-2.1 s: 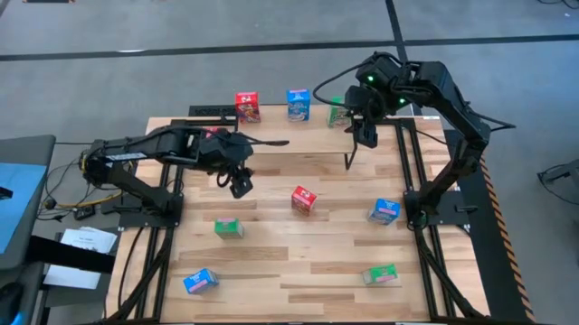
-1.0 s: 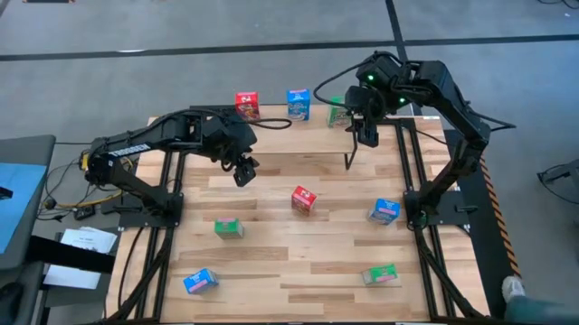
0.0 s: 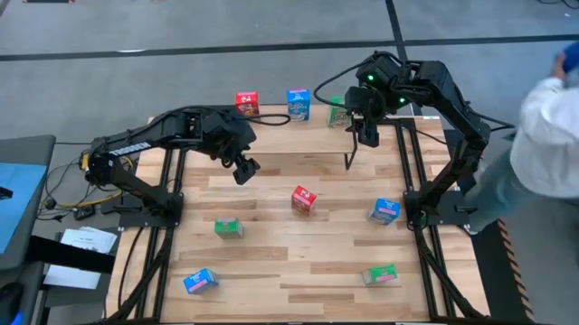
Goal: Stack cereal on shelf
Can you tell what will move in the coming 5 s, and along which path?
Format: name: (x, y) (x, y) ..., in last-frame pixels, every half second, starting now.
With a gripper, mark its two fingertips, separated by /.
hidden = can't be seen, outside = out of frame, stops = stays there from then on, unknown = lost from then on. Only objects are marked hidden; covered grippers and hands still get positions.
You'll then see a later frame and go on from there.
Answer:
robot's left gripper: (251, 148)/(260, 167) (245, 157)/(254, 176) (240, 182)/(245, 203) (229, 208)/(228, 232) (219, 209)/(220, 234) (223, 216)/(223, 242) (215, 211)/(216, 234) (219, 215)/(220, 236) (226, 211)/(226, 233) stops
robot's right gripper: (346, 132)/(347, 115) (345, 132)/(347, 116) (341, 142)/(344, 127) (338, 163)/(341, 148) (339, 185)/(341, 169) (341, 195)/(342, 179) (344, 205)/(344, 188) stops

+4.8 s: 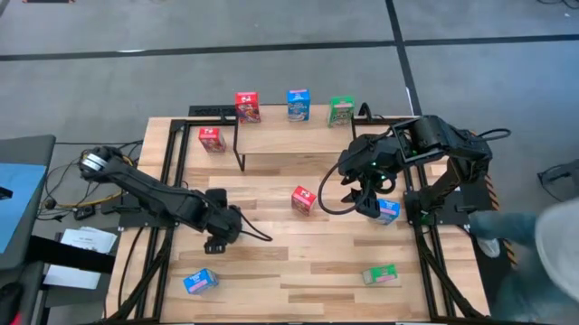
green cereal box: hidden hidden hidden hidden hidden (244, 235) (256, 223) (264, 208) (273, 193) (281, 179) (289, 176)
robot's left gripper: (227, 214)/(226, 235) (227, 215)/(227, 236) (228, 215)/(227, 235) (227, 219)/(227, 232) (227, 222)/(226, 233) (239, 223)/(238, 235) (249, 211)/(248, 223) (259, 193)/(258, 205) (263, 178)/(262, 191) (270, 166)/(270, 179) (276, 164)/(277, 177)
robot's right gripper: (343, 203)/(343, 185) (343, 203)/(343, 185) (343, 203)/(343, 185) (343, 203)/(343, 185) (343, 203)/(343, 185) (342, 203)/(342, 185) (341, 202)/(341, 185) (332, 202)/(330, 184) (328, 196)/(328, 179) (311, 193)/(306, 173) (297, 182)/(297, 163)

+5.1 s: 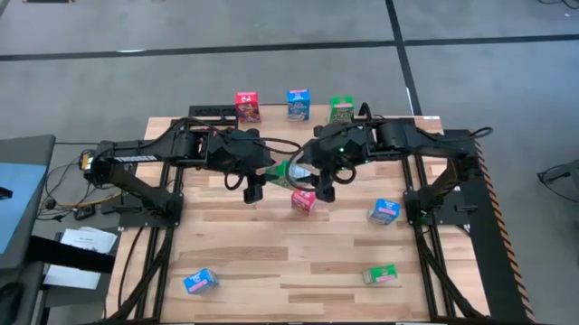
green cereal box: (290, 175) (291, 174) (292, 173) (293, 172) (294, 168) (295, 166) (296, 165) (296, 165) (296, 165) (296, 165) (301, 167)
robot's left gripper: (277, 163)/(278, 176) (277, 163)/(278, 176) (278, 162)/(278, 175) (279, 161)/(279, 174) (282, 159)/(283, 172) (286, 157)/(287, 170) (286, 157)/(287, 170) (286, 157)/(287, 170) (285, 154)/(287, 167) (286, 158)/(287, 172) (283, 150)/(286, 171)

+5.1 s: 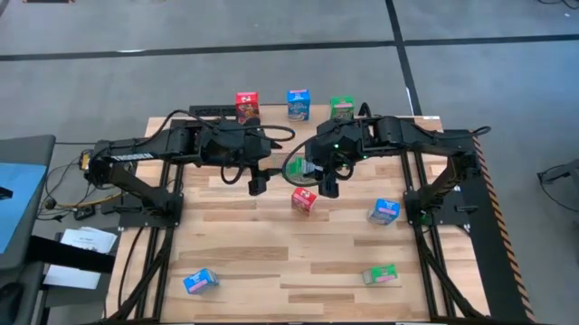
green cereal box: (302, 168) (316, 158) (340, 126) (342, 125) (339, 130) stops
robot's left gripper: (283, 146)/(286, 168) (282, 141)/(285, 163) (280, 133)/(285, 155) (279, 128)/(285, 150) (277, 120)/(283, 141) (277, 119)/(283, 140) (276, 116)/(282, 137) (273, 111)/(280, 131) (272, 113)/(278, 133) (272, 117)/(278, 137) (271, 118)/(277, 139)
robot's right gripper: (304, 177)/(304, 163) (319, 166)/(319, 154) (344, 128)/(347, 116) (343, 127)/(346, 116) (340, 132)/(343, 122) (336, 137)/(339, 127) (334, 135)/(337, 125) (334, 136)/(338, 125) (336, 135)/(341, 122) (347, 136)/(353, 124) (346, 145)/(351, 135)

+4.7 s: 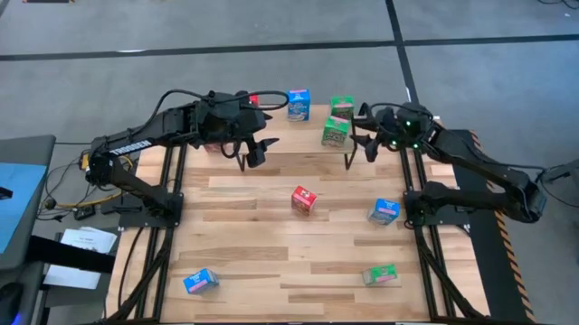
robot's left gripper: (272, 117)/(278, 137) (271, 118)/(277, 139) (272, 118)/(277, 138) (272, 118)/(277, 138) (272, 118)/(277, 139) (267, 110)/(274, 130) (251, 105)/(257, 126) (239, 102)/(245, 123) (234, 107)/(239, 128) stops
robot's right gripper: (349, 136)/(356, 125) (341, 153)/(345, 142) (330, 155)/(335, 144) (331, 148)/(339, 138) (328, 152)/(335, 142) (324, 161)/(330, 152) (319, 154)/(325, 149) (335, 98)/(344, 96) (359, 90)/(369, 95) (356, 99)/(367, 105) (354, 108)/(366, 113)

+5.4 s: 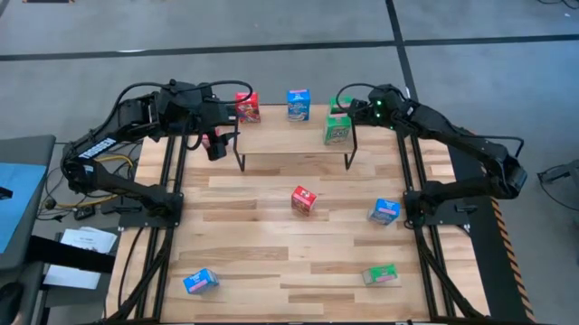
robot's right gripper: (353, 109)/(365, 113) (350, 108)/(362, 112) (352, 107)/(365, 111) (353, 102)/(365, 107) (350, 101)/(361, 104) (348, 101)/(359, 104) (353, 100)/(364, 103) (344, 120)/(354, 121) (339, 110)/(349, 111) (342, 105)/(352, 108) (338, 92)/(346, 93)

